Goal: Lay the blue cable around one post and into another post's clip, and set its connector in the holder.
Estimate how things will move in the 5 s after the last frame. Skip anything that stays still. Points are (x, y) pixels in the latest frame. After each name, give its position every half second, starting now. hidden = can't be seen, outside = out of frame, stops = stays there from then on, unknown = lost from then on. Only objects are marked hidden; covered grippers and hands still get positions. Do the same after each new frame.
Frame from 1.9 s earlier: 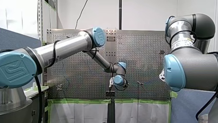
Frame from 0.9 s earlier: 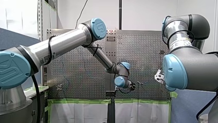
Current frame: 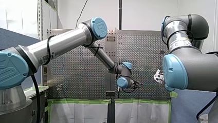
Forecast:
robot's left gripper: (137, 85) (136, 86) (135, 86) (134, 86) (134, 79) (131, 71) (126, 65) (119, 58) (117, 52) (112, 49) (106, 60)

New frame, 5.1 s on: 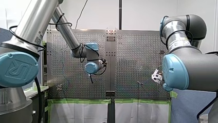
blue cable with connector: (106, 80) (106, 80) (106, 81) (106, 81) (106, 81) (107, 81) (107, 81) (108, 78) (111, 74) (114, 72) (113, 75)
robot's left gripper: (105, 62) (101, 69) (96, 75) (93, 79) (92, 78) (92, 78) (92, 79) (91, 80) stops
robot's right gripper: (160, 76) (159, 76) (158, 76) (158, 76) (157, 76) (156, 73) (150, 67) (149, 60) (153, 54) (155, 48) (160, 55)

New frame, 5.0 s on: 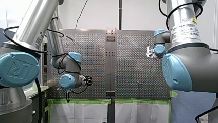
robot's right gripper: (160, 55) (161, 53) (164, 53) (165, 53) (163, 53) (162, 53) (162, 52) (165, 52) (164, 52) (164, 54) (163, 54)

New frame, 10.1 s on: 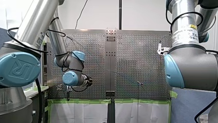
robot's left gripper: (91, 82) (91, 82) (91, 82) (91, 82) (93, 83) (92, 83) (94, 79) (95, 74) (90, 75) (89, 74) (86, 75)
robot's right gripper: (163, 52) (165, 52) (170, 53) (173, 56) (168, 57) (161, 63) (149, 65) (136, 65) (128, 67) (120, 69) (119, 70)

